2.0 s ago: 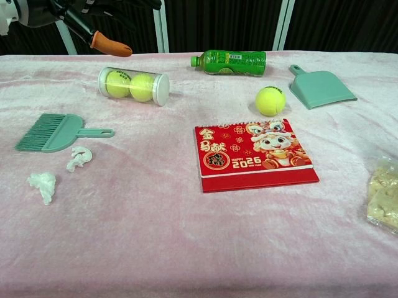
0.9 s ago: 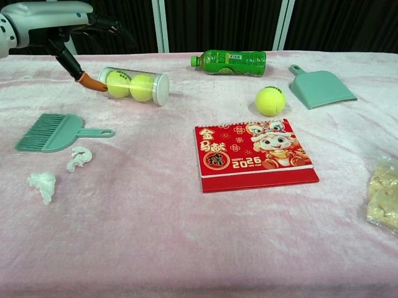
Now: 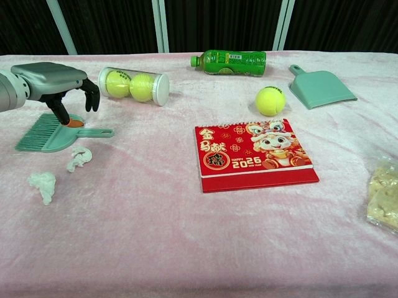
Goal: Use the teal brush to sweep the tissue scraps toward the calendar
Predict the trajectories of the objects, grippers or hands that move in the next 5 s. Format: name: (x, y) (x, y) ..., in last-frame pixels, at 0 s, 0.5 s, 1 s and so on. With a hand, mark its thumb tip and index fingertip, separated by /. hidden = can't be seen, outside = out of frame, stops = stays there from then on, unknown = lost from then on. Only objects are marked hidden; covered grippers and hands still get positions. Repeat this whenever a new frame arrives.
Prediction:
teal hand brush: (60, 133) (60, 133) (60, 133) (60, 132) (44, 126) (14, 127) (16, 140) (49, 150) (83, 147) (123, 114) (106, 104)
curled white tissue scrap: (80, 158) (80, 158) (80, 158) (80, 158) (80, 158) (80, 158) (80, 158) (80, 158) (89, 158) (103, 154) (109, 153)
tapered white tissue scrap: (44, 186) (44, 186) (44, 186) (44, 186) (44, 186) (44, 186) (45, 185) (48, 185) (64, 182) (93, 179) (106, 179)
robot hand with orange thumb: (83, 124)/(95, 110) (88, 134)/(99, 122) (92, 138)/(101, 127) (93, 138)/(102, 128) (81, 131)/(90, 121) (49, 130)/(57, 117) (44, 136)/(48, 122) (78, 135)/(79, 123) (111, 125)/(111, 113) (142, 84)/(141, 74) (124, 75)/(124, 66)

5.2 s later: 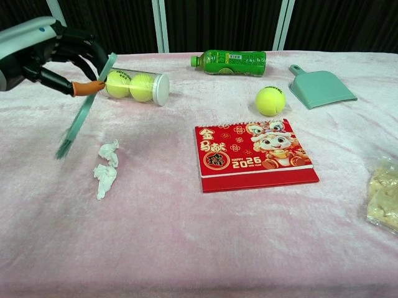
teal hand brush: (83, 110) (98, 140) (125, 139) (153, 104) (149, 108) (126, 150) (152, 143) (190, 120) (175, 94) (114, 114) (77, 129)
curled white tissue scrap: (109, 153) (109, 153) hidden (139, 152) (140, 152) (141, 152) (151, 153) (186, 158) (178, 154) (183, 151) (183, 151)
tapered white tissue scrap: (105, 179) (105, 179) (116, 180) (130, 180) (134, 180) (134, 180) (145, 181) (173, 185) (169, 183) stops
robot hand with orange thumb: (104, 84)/(105, 74) (117, 118)/(118, 108) (149, 115)/(148, 104) (166, 66)/(161, 55) (163, 71)/(159, 61) (156, 130)/(157, 119) (176, 115)/(175, 106) (209, 85)/(205, 74) (196, 62)/(194, 49) (151, 106)/(156, 91) (116, 127)/(122, 114)

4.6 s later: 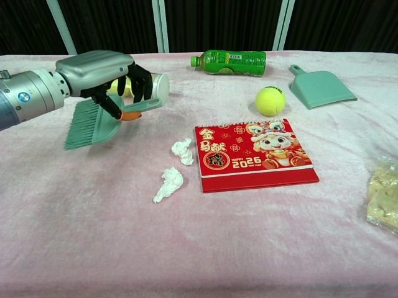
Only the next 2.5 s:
teal hand brush: (104, 120) (70, 131) (68, 137) (80, 135) (84, 134) (84, 134)
robot hand with orange thumb: (141, 115)/(147, 100) (109, 130)/(116, 117) (108, 135)/(114, 123) (110, 140)/(133, 111) (74, 115)/(100, 68) outside

